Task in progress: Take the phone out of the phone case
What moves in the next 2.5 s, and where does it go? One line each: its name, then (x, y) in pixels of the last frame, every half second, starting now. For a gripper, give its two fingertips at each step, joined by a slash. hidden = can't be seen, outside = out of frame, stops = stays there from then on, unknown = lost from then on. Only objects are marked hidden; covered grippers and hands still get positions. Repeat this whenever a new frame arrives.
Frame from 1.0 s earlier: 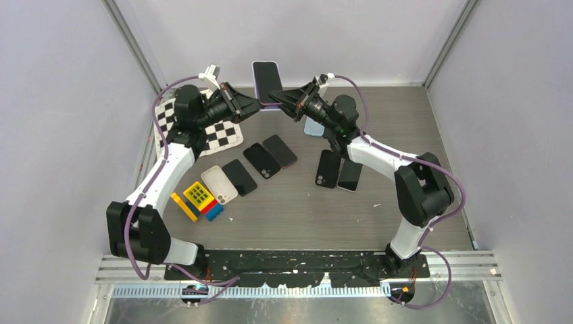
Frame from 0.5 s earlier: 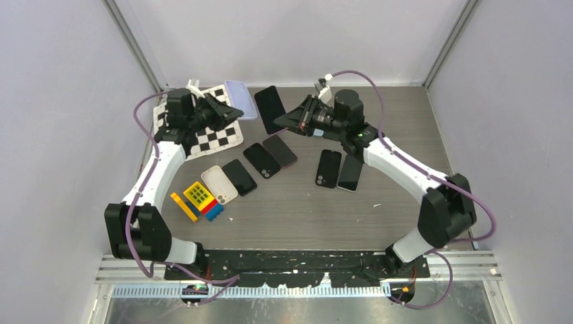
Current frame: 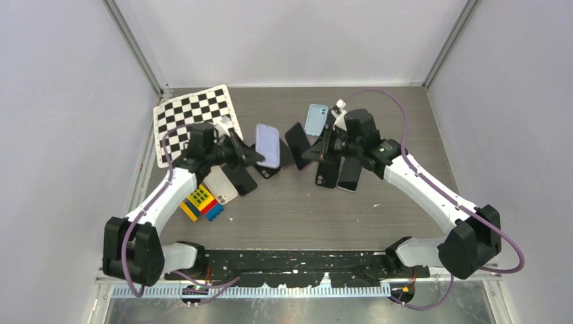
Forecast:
lavender phone case: (268, 146) (273, 195) (275, 204) stops
black-screen phone: (299, 146) (308, 189) (299, 195) (298, 203) stops
robot's left gripper: (262, 159)/(263, 158) (266, 208)/(268, 207) (270, 220)/(273, 218) (266, 226)/(278, 217) (253, 191)/(275, 185) (189, 162)/(221, 161)
robot's right gripper: (304, 157)/(305, 157) (312, 199)/(313, 200) (299, 204)/(300, 205) (302, 215)/(315, 217) (309, 177)/(332, 179) (410, 126)/(442, 140)

